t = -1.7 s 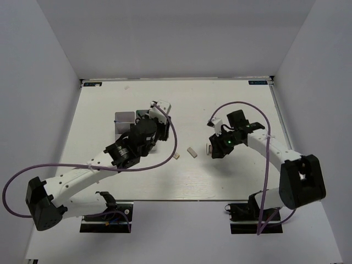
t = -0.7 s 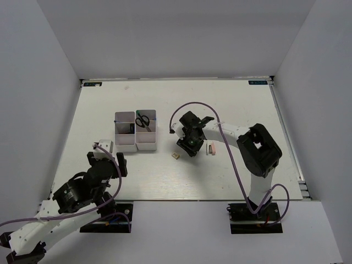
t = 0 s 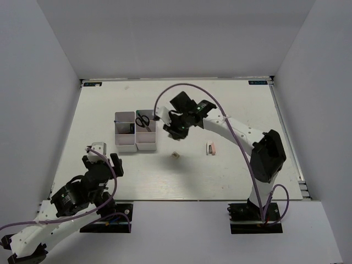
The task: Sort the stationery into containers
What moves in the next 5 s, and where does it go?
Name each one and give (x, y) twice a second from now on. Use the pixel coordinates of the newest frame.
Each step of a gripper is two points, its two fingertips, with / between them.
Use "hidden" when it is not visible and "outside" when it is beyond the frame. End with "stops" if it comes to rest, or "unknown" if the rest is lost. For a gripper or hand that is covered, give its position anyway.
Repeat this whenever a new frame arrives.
robot's left gripper: (104, 160)/(120, 159) (93, 162)/(108, 158) (93, 162)/(108, 158) (95, 162)/(110, 158) (107, 159)/(107, 159) (139, 153)/(153, 155) (168, 155)/(176, 155) (172, 158)/(182, 155) (170, 157)/(178, 153) (172, 156)/(175, 155) (152, 140)/(156, 139)
robot's right gripper: (174, 138)/(175, 136) (130, 140)/(130, 138) (121, 136)/(121, 133) (123, 138)/(122, 133) (127, 135)/(127, 135) (186, 110)/(186, 110) (213, 145)/(224, 142) (218, 139)/(227, 137) (219, 137)/(229, 136) (221, 136)/(230, 136) (226, 136)/(226, 136)

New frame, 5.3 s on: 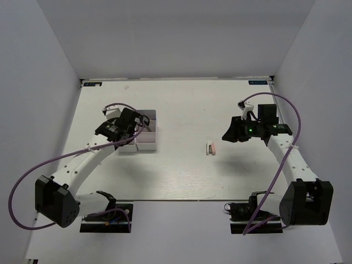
pink and white mini stapler: (211, 148) (211, 148) (211, 148) (211, 148) (211, 149) (206, 146) (176, 129) hidden hidden hidden hidden
robot's left gripper: (122, 139)/(125, 137) (122, 141)/(125, 139) (121, 139)/(126, 137) (113, 151)/(129, 146) (107, 164)/(123, 160) (106, 164)/(123, 160) (105, 165)/(121, 161) (104, 165)/(121, 161) (105, 167)/(121, 163) (105, 167)/(121, 163) (112, 163)/(115, 163)
robot's right gripper: (222, 138)/(228, 137) (219, 140)/(231, 138) (219, 143)/(227, 141) (210, 150)/(221, 146) (205, 151)/(215, 146) (210, 151)/(214, 148) (170, 133)/(171, 128) (151, 142)/(151, 136) (147, 141)/(147, 135) (144, 140)/(144, 131) (158, 122)/(158, 122)

